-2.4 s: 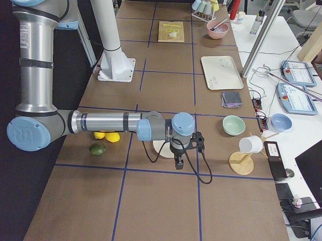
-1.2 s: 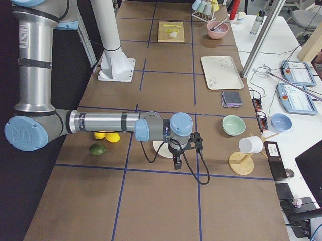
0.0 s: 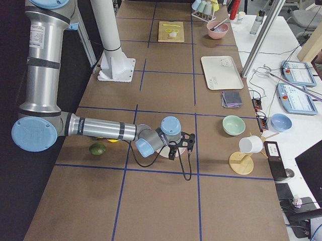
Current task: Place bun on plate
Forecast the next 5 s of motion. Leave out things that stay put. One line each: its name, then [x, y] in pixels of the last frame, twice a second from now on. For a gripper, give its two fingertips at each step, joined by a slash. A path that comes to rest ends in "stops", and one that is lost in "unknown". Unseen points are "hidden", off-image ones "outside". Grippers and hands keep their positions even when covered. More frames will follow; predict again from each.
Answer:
cream round plate: [170, 143] [170, 143] [170, 143] [172, 138] [174, 127] [177, 116] [180, 89] [181, 65] [179, 67] [177, 69] [176, 71]
robot's right gripper: [177, 142]/[174, 156] [171, 143]/[167, 157] [168, 146]/[165, 159] [167, 150]/[164, 158] [166, 153]/[166, 154] [173, 127]/[173, 128] [177, 89]/[177, 90] [176, 74]/[176, 75] [174, 77]/[173, 77] [172, 77]/[171, 79] [180, 74]/[175, 82]

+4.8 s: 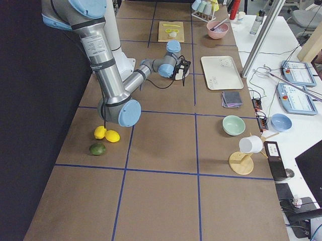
small white bun: [173, 35] [173, 35] [173, 35] [173, 35] [173, 35] [174, 35] [175, 37] [174, 43] [170, 57] [171, 69] [172, 71]
robot's left gripper: outside/[176, 0] [176, 7]/[174, 11] [174, 23]/[171, 28] [173, 29]/[170, 35] [174, 32]/[171, 37] [174, 34]/[171, 38] [173, 36]/[173, 37] [175, 44]/[175, 45] [168, 60]/[168, 60] [170, 70]/[170, 71] [172, 72]/[172, 73]
robot's right gripper: [177, 74]/[174, 79] [183, 85]/[178, 96] [180, 103]/[177, 117] [179, 105]/[176, 119] stops

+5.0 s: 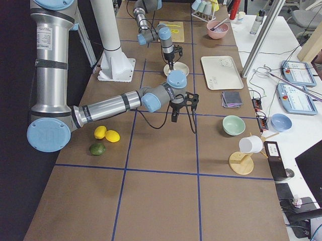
robot's left gripper: [172, 72]/[172, 73] [172, 72]/[173, 73] [172, 68]/[173, 74] [173, 58]/[174, 64] [179, 31]/[177, 37] [185, 6]/[182, 10] outside outside stops
robot's right gripper: [179, 107]/[175, 120] [179, 107]/[175, 120] [179, 107]/[175, 121] [179, 107]/[175, 121] [181, 115]/[178, 130] [175, 132]/[175, 149] [168, 147]/[169, 165] [165, 150]/[166, 168] [158, 148]/[159, 166] [158, 147]/[159, 164] [161, 146]/[163, 164]

